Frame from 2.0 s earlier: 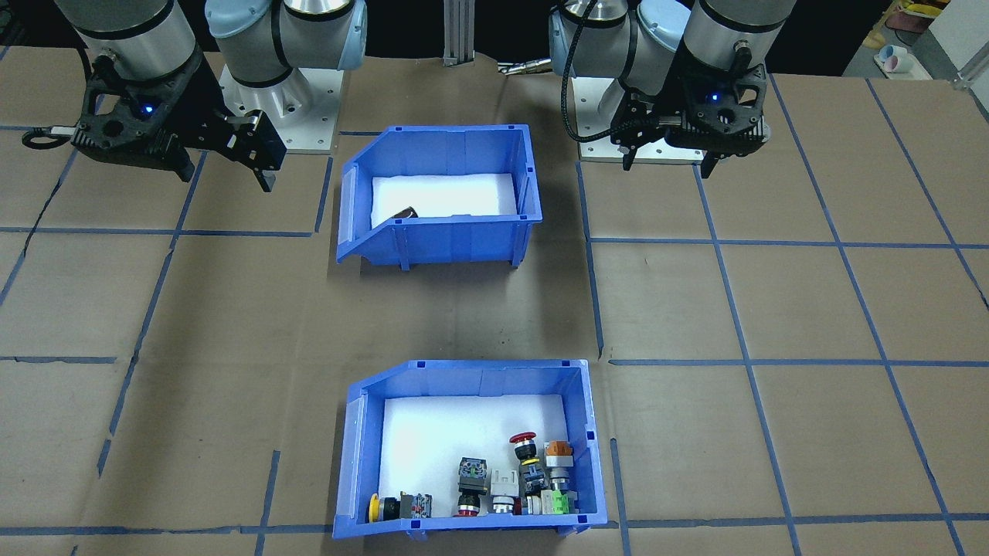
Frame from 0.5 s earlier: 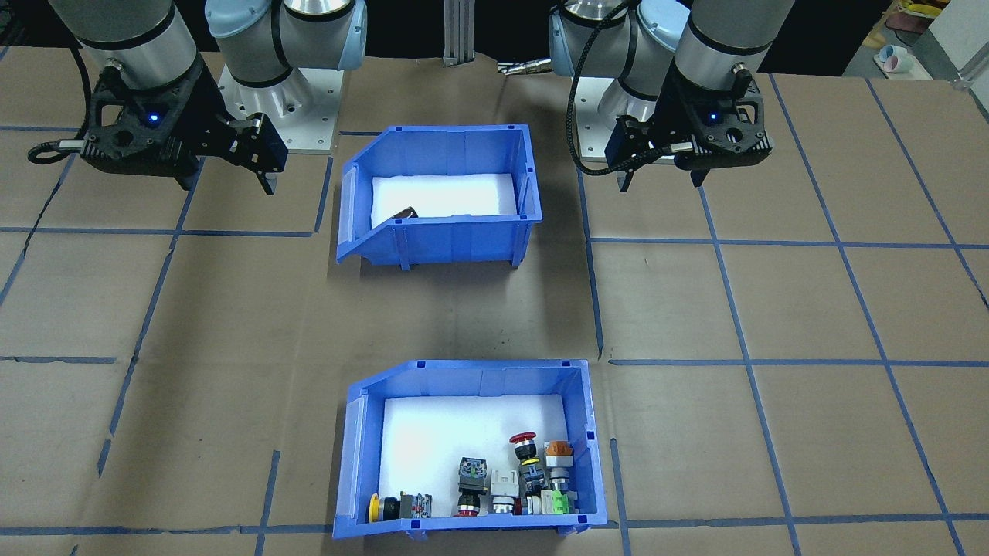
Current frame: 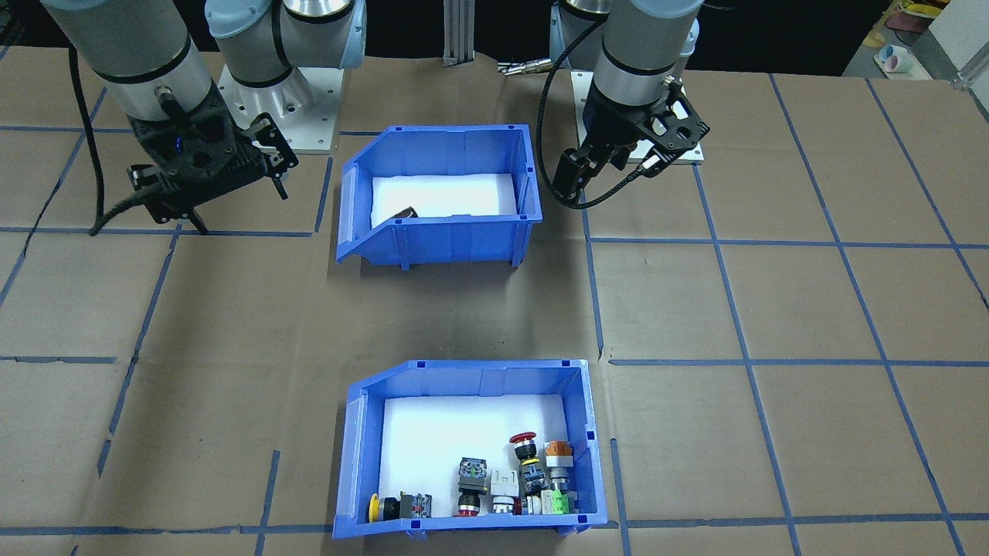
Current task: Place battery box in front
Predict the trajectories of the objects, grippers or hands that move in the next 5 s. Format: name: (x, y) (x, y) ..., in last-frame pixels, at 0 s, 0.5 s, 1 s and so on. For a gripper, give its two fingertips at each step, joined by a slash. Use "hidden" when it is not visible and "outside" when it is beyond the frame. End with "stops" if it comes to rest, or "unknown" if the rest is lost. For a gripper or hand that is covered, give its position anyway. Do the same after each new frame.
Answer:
blue bin with black batteries: (442, 196) (442, 196) (442, 196) (442, 196) (442, 196) (442, 196) (443, 194) (444, 189) (459, 206) (493, 250) (511, 298)
blue bin with colored push buttons: (470, 448) (470, 448) (470, 448) (470, 448) (470, 448) (470, 448) (448, 455) (411, 467) (337, 454) (211, 405) (119, 360)
left gripper: (284, 198)/(204, 232) (359, 255)/(312, 286) (434, 312)/(421, 340) (471, 347)/(467, 373) (494, 374)/(493, 398) (491, 388)/(491, 409) (467, 397)/(467, 417) (429, 403)/(428, 423) (344, 385)/(340, 405) (193, 334)/(186, 353) (86, 286)/(75, 304)
right gripper: (570, 202)/(638, 175) (533, 175)/(575, 148) (496, 147)/(511, 122) (477, 137)/(485, 113) (465, 132)/(469, 112) (462, 138)/(464, 121) (456, 143)/(459, 128) (449, 147)/(453, 134) (460, 166)/(465, 153) (497, 205)/(502, 192) (519, 249)/(525, 234)

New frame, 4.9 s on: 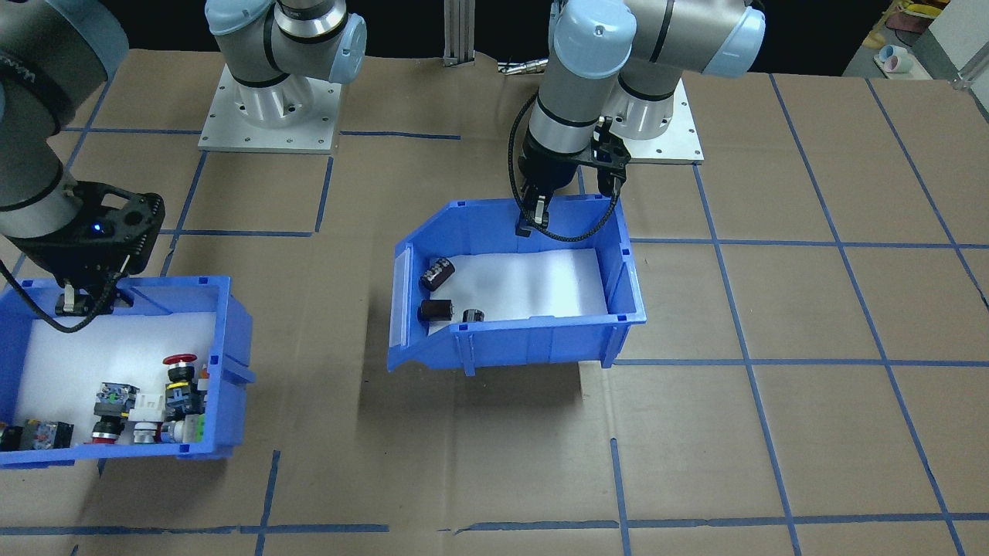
blue bin with black batteries: (518, 284) (491, 340) (465, 395) (439, 449) stops
blue bin with colored push buttons: (116, 369) (129, 333) (142, 298) (156, 262) (220, 252) (292, 236) (367, 216) (405, 220) (412, 225) stops
left gripper: (80, 295)/(70, 314) (103, 260)/(93, 277) (126, 226)/(116, 241) (150, 191)/(140, 205) (218, 182)/(211, 195) (295, 169)/(291, 181) (377, 153)/(375, 166) (419, 161)/(418, 173) (420, 156)/(418, 172) (408, 142)/(403, 164) (377, 149)/(355, 170)
right gripper: (524, 235)/(530, 221) (503, 291)/(508, 275) (481, 347)/(486, 330) (460, 401)/(465, 382) (456, 385)/(469, 355) (501, 326)/(539, 293) (571, 244)/(644, 213) (613, 183)/(697, 179) (626, 167)/(712, 177) (631, 170)/(717, 183) (634, 171)/(719, 185)

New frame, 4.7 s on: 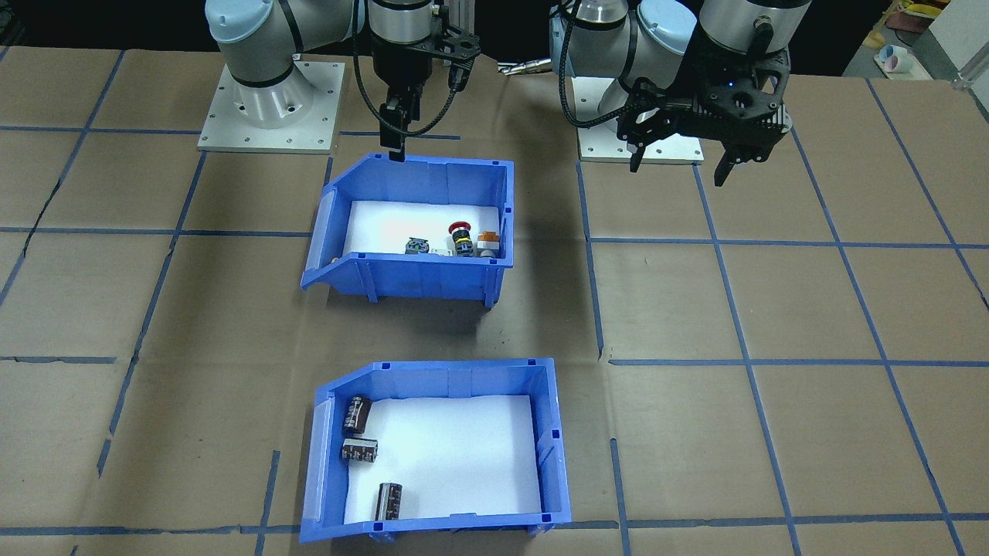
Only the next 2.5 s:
left gripper: (402, 136)/(396, 161) (355, 162)/(317, 179) (308, 187)/(238, 198) (273, 210)/(182, 213) (265, 224)/(178, 217) (261, 229)/(173, 222)

